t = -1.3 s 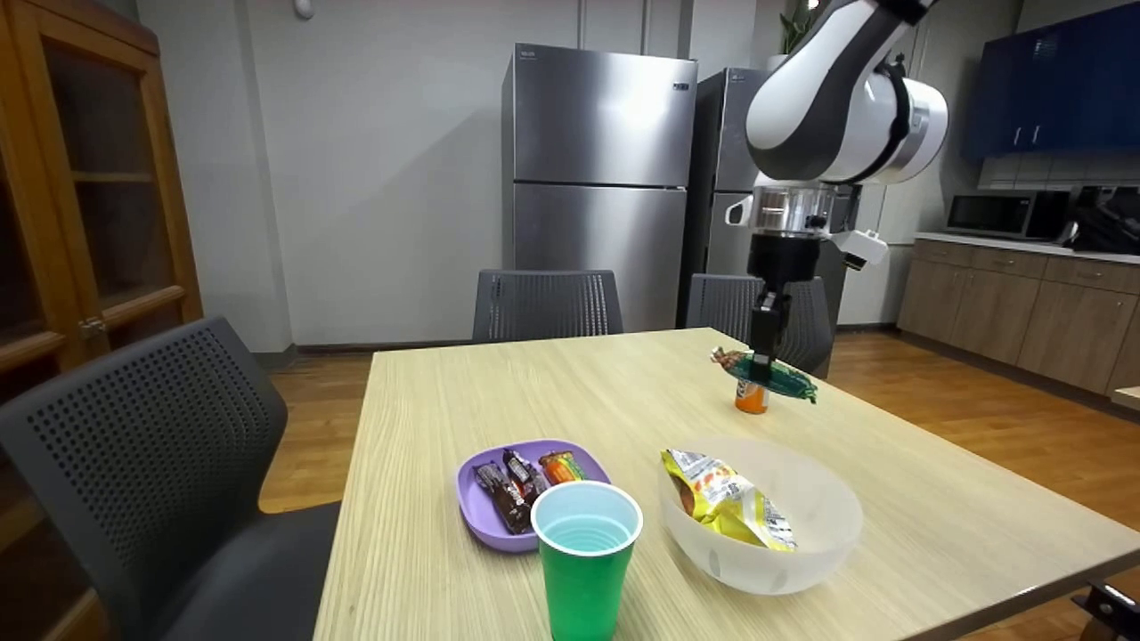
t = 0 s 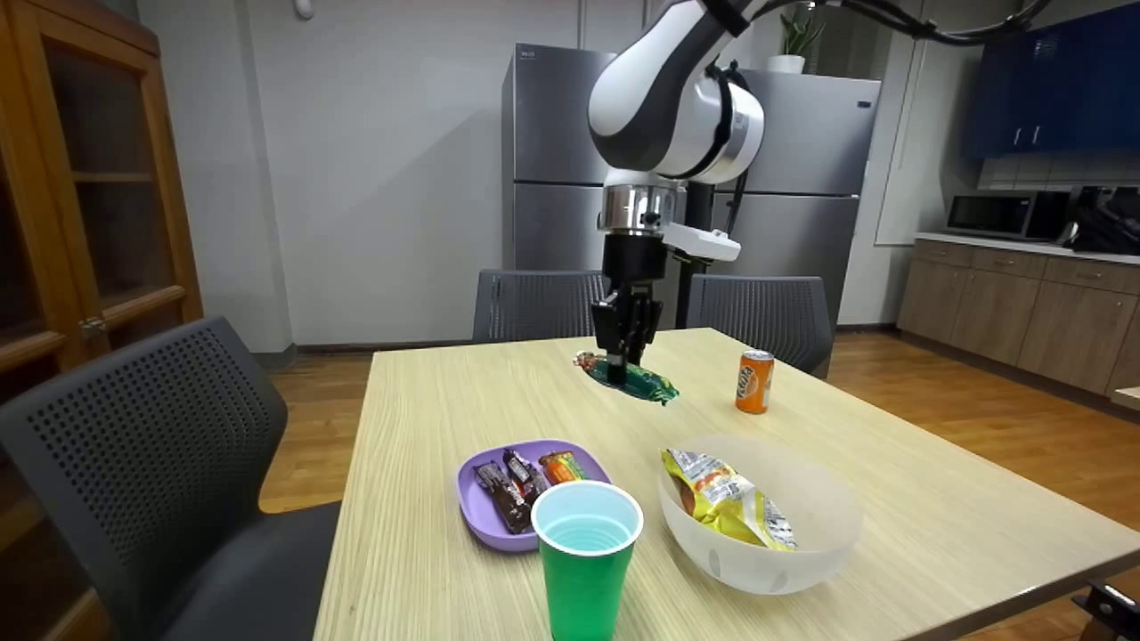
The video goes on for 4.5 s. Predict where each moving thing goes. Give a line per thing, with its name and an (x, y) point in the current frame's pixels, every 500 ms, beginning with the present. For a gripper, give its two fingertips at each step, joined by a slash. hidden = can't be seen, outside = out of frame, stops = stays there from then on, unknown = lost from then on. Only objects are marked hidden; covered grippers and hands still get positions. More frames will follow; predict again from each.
green wrapped snack bar: (627, 377) (586, 402) (558, 422) (561, 437) (577, 450) (584, 460) stops
gripper: (629, 379)/(618, 383) (589, 406)/(574, 409) (558, 424)/(539, 426) (575, 442)/(554, 445) (588, 453)/(568, 456) (592, 451)/(558, 457) (592, 430)/(538, 439) (612, 403)/(563, 419) (656, 384)/(615, 404) (728, 361)/(692, 380)

